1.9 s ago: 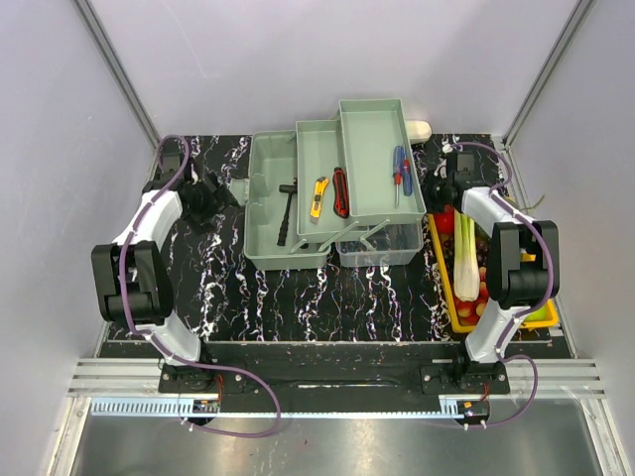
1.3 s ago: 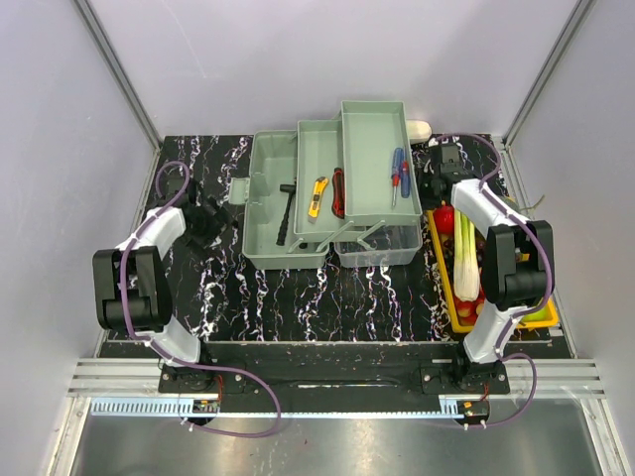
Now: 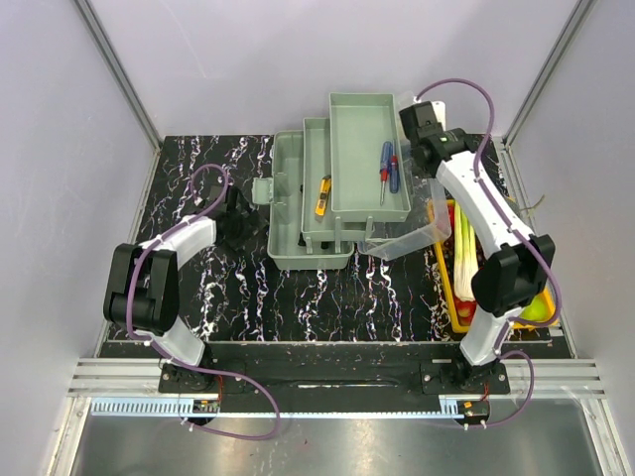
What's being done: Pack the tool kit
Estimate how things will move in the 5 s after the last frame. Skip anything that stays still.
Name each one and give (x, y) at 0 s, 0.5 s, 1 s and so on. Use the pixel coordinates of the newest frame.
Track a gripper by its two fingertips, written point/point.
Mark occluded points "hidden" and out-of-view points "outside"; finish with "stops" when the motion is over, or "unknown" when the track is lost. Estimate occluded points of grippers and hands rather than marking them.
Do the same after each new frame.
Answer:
green cantilever toolbox: (339, 184) (335, 185) (330, 187) (325, 189) (320, 189) (317, 190) (319, 190) (321, 189) (314, 192) stops
clear plastic toolbox lid: (399, 181) (399, 173) (398, 166) (393, 160) (380, 159) (363, 154) (353, 158) (332, 167) (315, 182) stops
blue and red screwdriver: (385, 172) (377, 173) hidden hidden hidden hidden (342, 184) (346, 188) (322, 192) (326, 192) (330, 192)
blue and red screwdriver: (394, 170) (386, 172) hidden hidden hidden hidden (350, 182) (355, 184) (340, 185) stops
robot's left gripper: (248, 252)/(270, 231) (250, 254)/(272, 233) (247, 262)/(268, 241) (242, 261)/(263, 239) (236, 259)/(257, 237) (230, 261)/(250, 238) (227, 262)/(247, 238) (227, 261)/(247, 238) (225, 262)/(245, 238) (222, 260)/(241, 237) (229, 244)/(244, 222)
robot's right gripper: (430, 172)/(432, 172) (416, 158)/(418, 158) (400, 150)/(401, 150) (384, 146)/(385, 145) (365, 147)/(366, 146) (345, 151)/(346, 150) (321, 159)/(326, 155) (283, 185)/(290, 179) (250, 206)/(261, 197) (266, 169)/(299, 159) (347, 173)/(379, 175)

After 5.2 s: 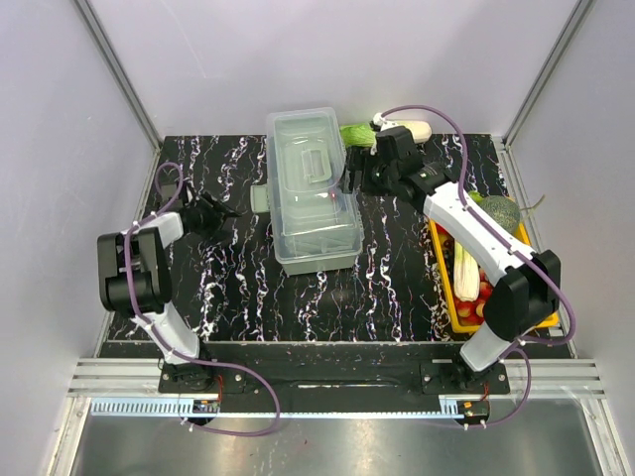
robot's left gripper: (233, 233)/(243, 215) (247, 222)/(249, 217) (265, 211)/(266, 204) (268, 201)/(265, 191) (273, 195)/(269, 184) (268, 193)/(272, 180) (263, 216)/(273, 204) (250, 193)/(263, 183) (259, 201)/(271, 194) (262, 202)/(274, 195) (267, 201)/(277, 194)
robot's right gripper: (340, 184)/(370, 187) (331, 181)/(355, 184) (330, 182)/(353, 187) (332, 184)/(355, 189) (334, 186)/(356, 191) (334, 187)/(356, 192) (335, 187)/(358, 192) (345, 178)/(370, 182) (362, 184)/(385, 188) (353, 194)/(378, 192) (350, 199)/(375, 196)

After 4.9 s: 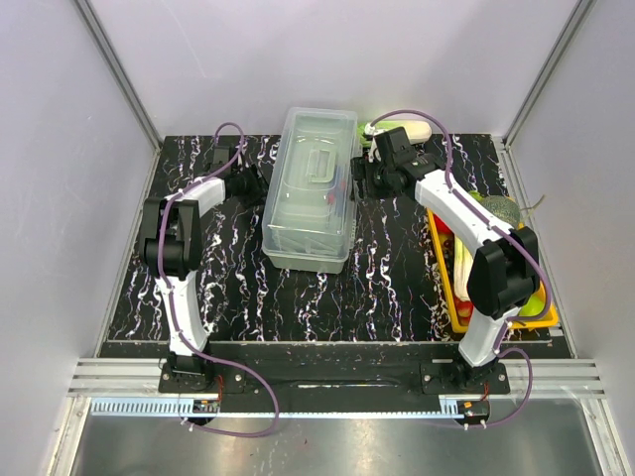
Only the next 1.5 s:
robot's left gripper: (267, 201)/(278, 195) (259, 211)/(269, 203) (263, 226)/(273, 219) (249, 240)/(270, 231)
robot's right gripper: (350, 199)/(374, 196) (353, 196)/(379, 196) (351, 194)/(377, 196) (364, 190)/(393, 196)

